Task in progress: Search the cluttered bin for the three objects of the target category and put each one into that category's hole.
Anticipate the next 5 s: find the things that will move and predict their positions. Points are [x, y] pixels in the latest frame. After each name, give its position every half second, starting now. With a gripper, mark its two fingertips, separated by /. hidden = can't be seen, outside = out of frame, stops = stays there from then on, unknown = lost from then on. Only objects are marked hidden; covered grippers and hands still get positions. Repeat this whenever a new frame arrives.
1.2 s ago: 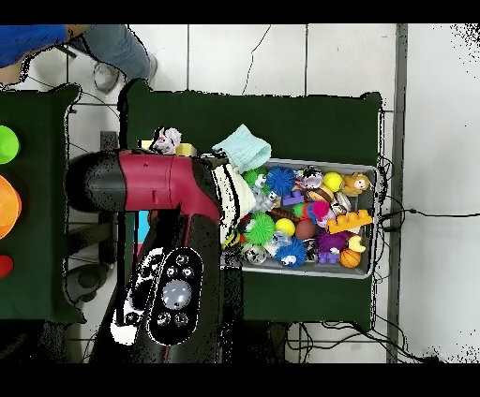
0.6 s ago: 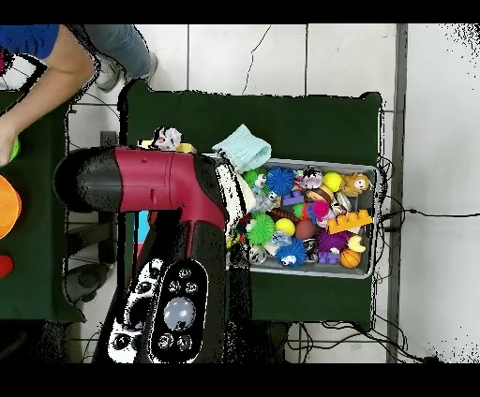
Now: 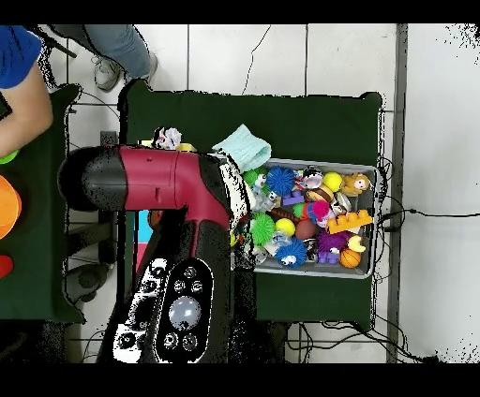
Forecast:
gripper: [164, 156]/[164, 156] [167, 156]/[167, 156] [170, 152]/[170, 152] [173, 148]/[173, 148] [175, 146]/[175, 146] [179, 146]/[179, 146] [183, 147]/[183, 147] stops

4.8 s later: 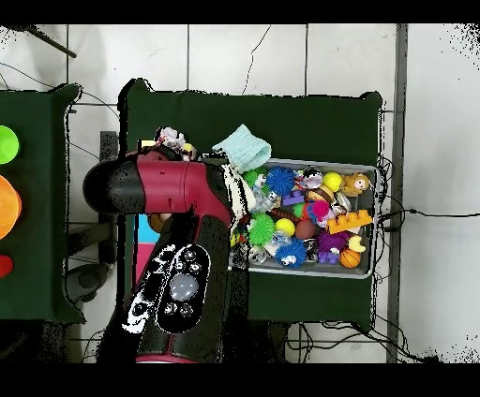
gripper: [182, 149]/[182, 149] [182, 150]/[182, 150] [183, 156]/[183, 156] [177, 160]/[177, 160] [167, 163]/[167, 163] [168, 165]/[168, 165] [172, 172]/[172, 172] stops

